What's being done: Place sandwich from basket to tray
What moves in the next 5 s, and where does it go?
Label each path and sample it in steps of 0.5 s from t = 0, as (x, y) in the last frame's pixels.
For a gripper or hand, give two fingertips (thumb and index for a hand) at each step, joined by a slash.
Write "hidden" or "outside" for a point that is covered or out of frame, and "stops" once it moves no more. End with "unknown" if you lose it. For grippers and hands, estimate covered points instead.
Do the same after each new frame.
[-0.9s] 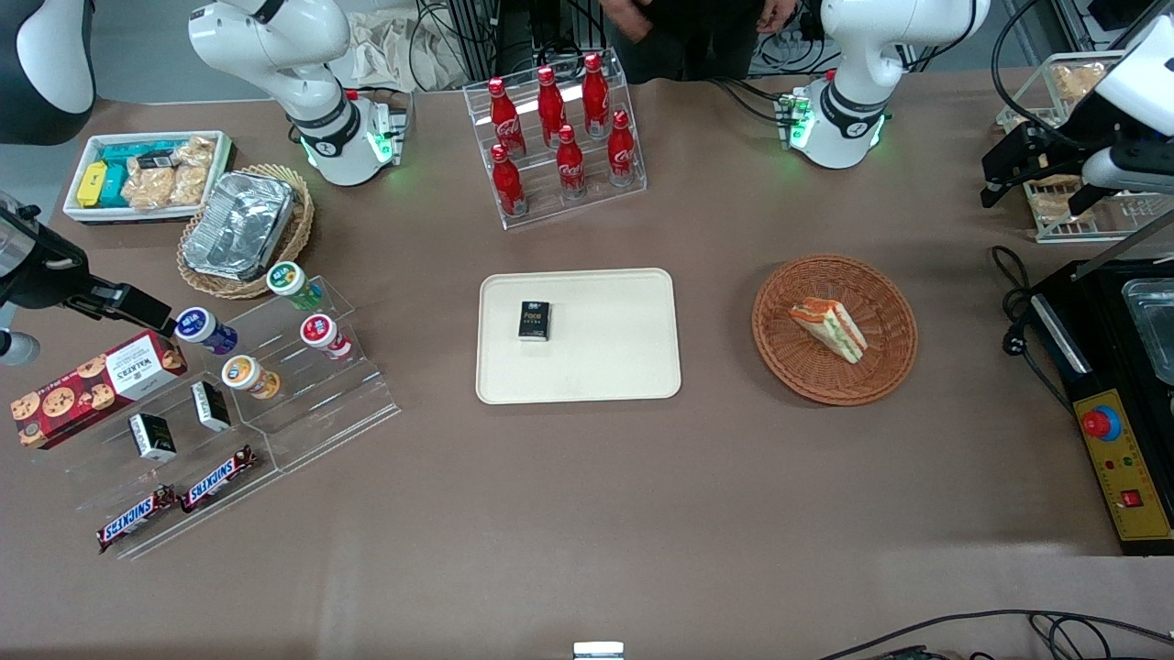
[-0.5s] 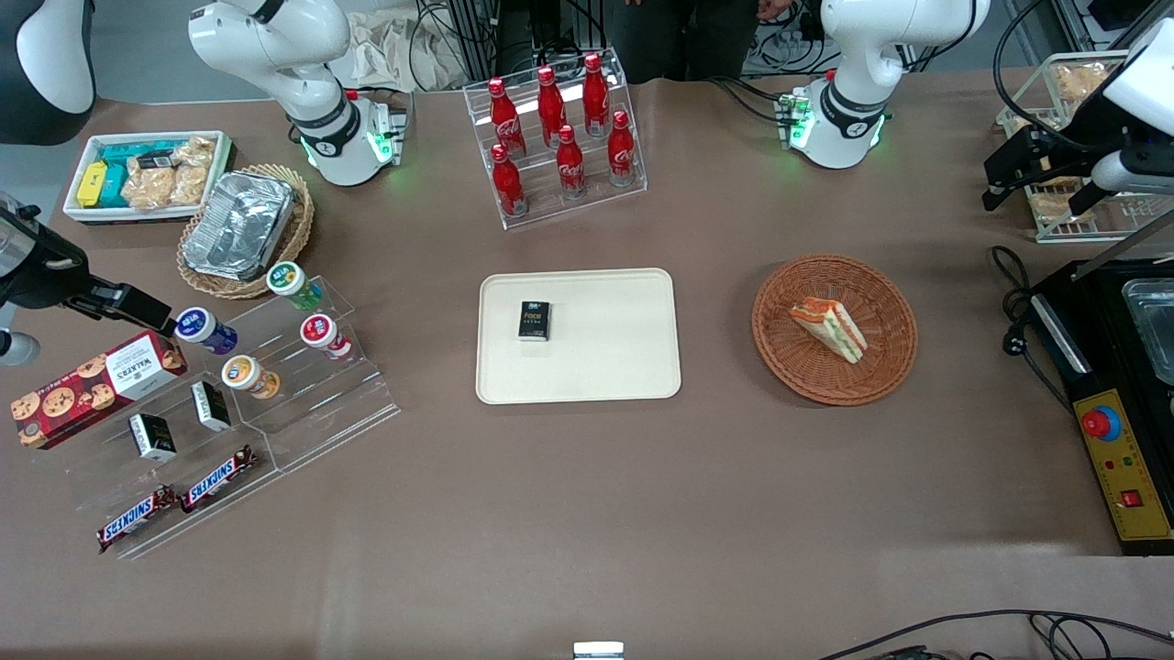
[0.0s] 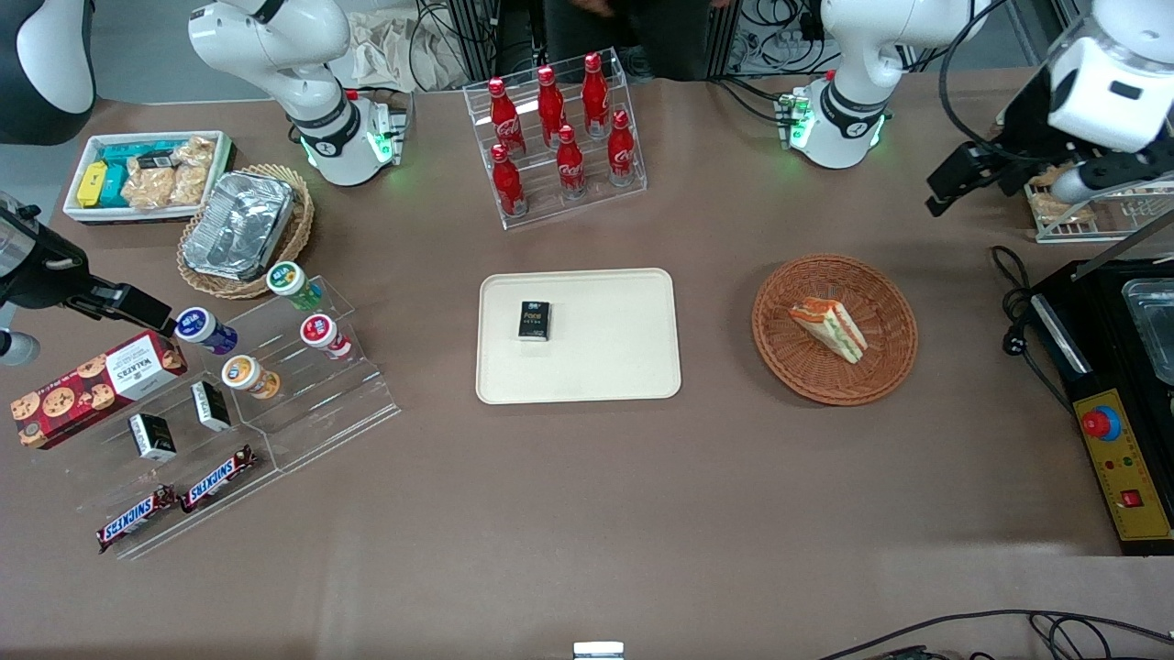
wrapped triangular sandwich: (829, 328) (829, 328) (829, 328) (829, 328) (829, 328) (829, 328) (829, 328) (831, 327) (849, 301) (790, 279) (716, 285)
hand on the left: (604, 4)/(609, 15) outside (638, 16)/(633, 35) (608, 11)/(604, 26) (600, 9)/(591, 18) (628, 9)/(619, 20) (667, 9)/(665, 25) outside (481, 11)/(473, 26) (473, 15)/(468, 31) (463, 14)/(460, 29)
hand on the right: outside (663, 12)/(672, 20) (753, 7)/(759, 16) (755, 8)/(759, 18) outside outside outside (761, 24)/(759, 40) (674, 37)/(679, 55) (625, 21)/(631, 34) (610, 14)/(616, 26)
gripper: (934, 211)/(999, 192) (898, 220)/(956, 194) (851, 286)/(893, 256) (843, 309)/(879, 275) (835, 327)/(867, 294) (823, 340)/(853, 307) (819, 344)/(838, 323) (824, 342)/(835, 330) (846, 300)/(858, 292) (796, 270)/(811, 265) (681, 253)/(697, 252)

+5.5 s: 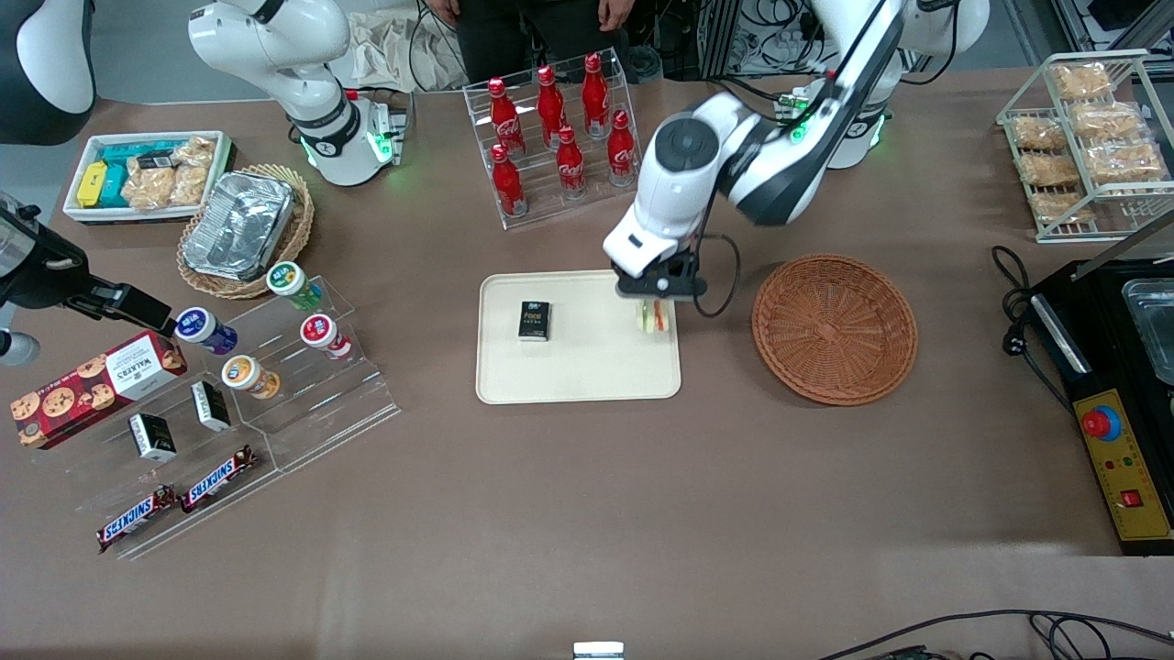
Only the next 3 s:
hand on the left: (453, 11)/(451, 24) (477, 7)/(473, 18) (461, 18)/(460, 35) (526, 21)/(523, 40) (589, 24)/(586, 44) (606, 19)/(601, 36) (622, 14)/(616, 28)
hand on the right: (602, 18)/(607, 31) (633, 5)/(638, 16) outside outside (734, 7)/(737, 16) outside outside
gripper: (642, 287)/(655, 287) (638, 316)/(651, 317) (633, 320)/(655, 322) (620, 326)/(672, 329) (715, 285)/(779, 288) (827, 247)/(899, 251) (918, 246)/(991, 249)

